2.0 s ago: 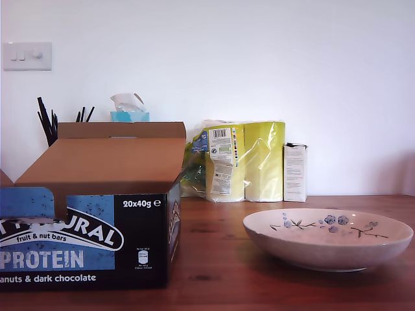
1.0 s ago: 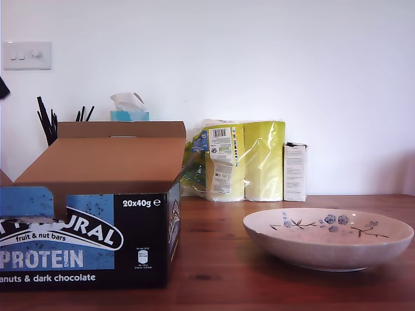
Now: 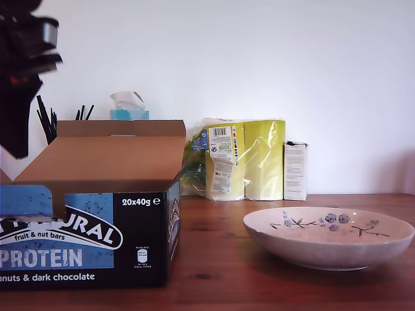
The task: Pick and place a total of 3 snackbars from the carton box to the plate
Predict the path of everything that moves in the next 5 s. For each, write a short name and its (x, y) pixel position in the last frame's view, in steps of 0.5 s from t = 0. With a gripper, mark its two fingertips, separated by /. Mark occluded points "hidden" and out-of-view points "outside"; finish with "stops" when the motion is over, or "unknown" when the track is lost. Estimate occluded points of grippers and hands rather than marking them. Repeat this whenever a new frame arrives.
black robot gripper: (16, 157)/(25, 156) (3, 189)/(16, 188) (6, 206)/(35, 205) (3, 216)/(33, 219) (0, 226)/(25, 233) (1, 235)/(21, 241) (8, 234)/(23, 237) (23, 223)/(36, 225) (37, 211)/(49, 213) (21, 212)/(40, 214) (2, 218)/(31, 221)

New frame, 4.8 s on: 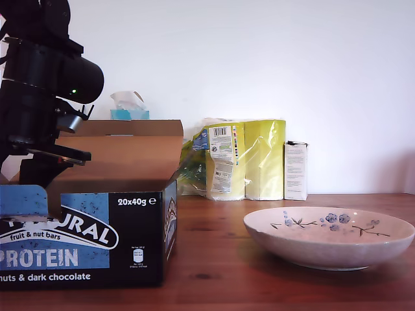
white floral plate: (329, 238) (329, 238) (329, 238) (329, 238) (329, 238) (329, 238) (329, 238) (329, 238) (330, 240) (331, 243) (332, 246)
blue wrapped snack bar: hidden hidden hidden hidden hidden hidden hidden (283, 64) (296, 97) (317, 152) (339, 207)
black robot gripper: (0, 216)/(25, 220) (4, 222)/(37, 224) (3, 234)/(36, 239) (5, 236)/(37, 241) (11, 234)/(37, 237) (38, 219)/(58, 220) (135, 155)/(158, 150) (233, 91)/(258, 80) (284, 98)/(312, 88) (304, 153)/(335, 146) (324, 207)/(358, 205)

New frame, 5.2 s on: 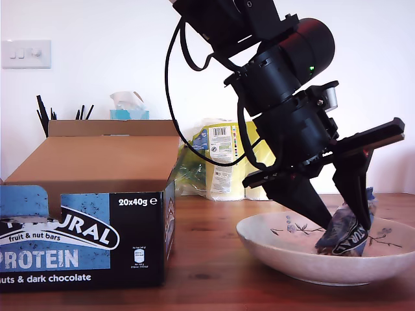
open protein bar carton: (84, 206) (84, 206) (84, 206) (84, 206) (84, 206) (84, 206) (84, 206) (84, 206) (86, 206) (93, 206) (101, 205)
blue wrapped snack bar: (348, 229) (367, 227) (372, 241) (372, 244) stops
black robot gripper: (332, 229)/(368, 229) (353, 224)/(390, 225) (359, 216)/(401, 211) (298, 181)/(331, 177) (221, 139)/(241, 137) (143, 98)/(150, 98) (134, 166)/(154, 160) (126, 223)/(156, 213) (128, 231)/(159, 219) (139, 230)/(169, 216) (140, 221)/(167, 207)

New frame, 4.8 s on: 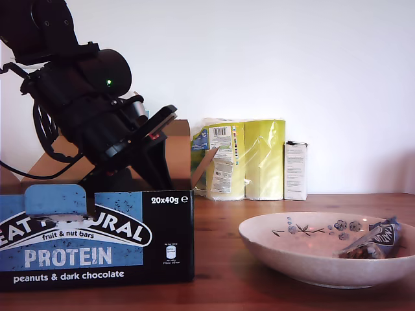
black robot gripper: (148, 227)/(178, 211) (127, 212)/(151, 202) (105, 198)/(125, 192) (89, 195)/(107, 193) (63, 215)/(94, 212) (57, 231)/(95, 227) (58, 242)/(95, 239) (68, 245)/(100, 242) (64, 255)/(89, 255) (61, 237)/(85, 237) (102, 181)/(126, 180)

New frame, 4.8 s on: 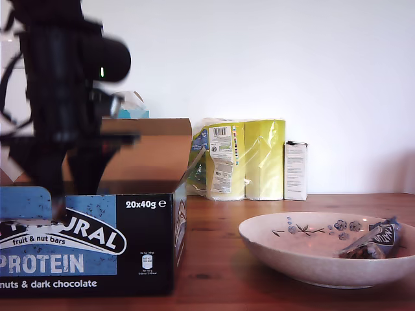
blue wrapped snack bar: (67, 209) (171, 135) (260, 109) (311, 159) (317, 209) (316, 237) (317, 242) stops
black robot gripper: (59, 211)/(83, 211) (166, 135)/(190, 133) (257, 109)/(279, 106) (305, 157)/(330, 157) (308, 207)/(336, 211) (306, 202)/(338, 202) (274, 166)/(303, 162) (217, 133)/(241, 128) (169, 134)/(190, 129) (132, 186)/(157, 181) (96, 238)/(125, 234)

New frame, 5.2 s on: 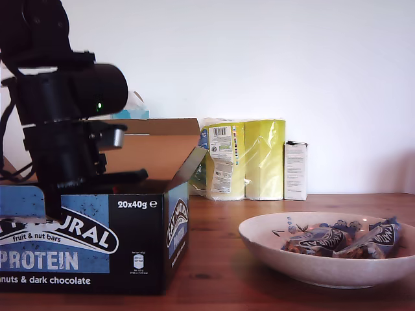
blue wrapped snack bar: hidden hidden (82, 178) (184, 153) (287, 127) (347, 125) (344, 160) (342, 198) (344, 219) (343, 224) (343, 224)
black robot gripper: (81, 259)/(112, 255) (84, 255)/(109, 251) (77, 187)/(99, 189) (180, 157)/(194, 166) (284, 128)/(290, 142) (344, 124)/(344, 142) (340, 157)/(338, 176) (337, 185)/(332, 205) (336, 182)/(331, 197) (331, 172)/(329, 177) (265, 17)/(262, 21)

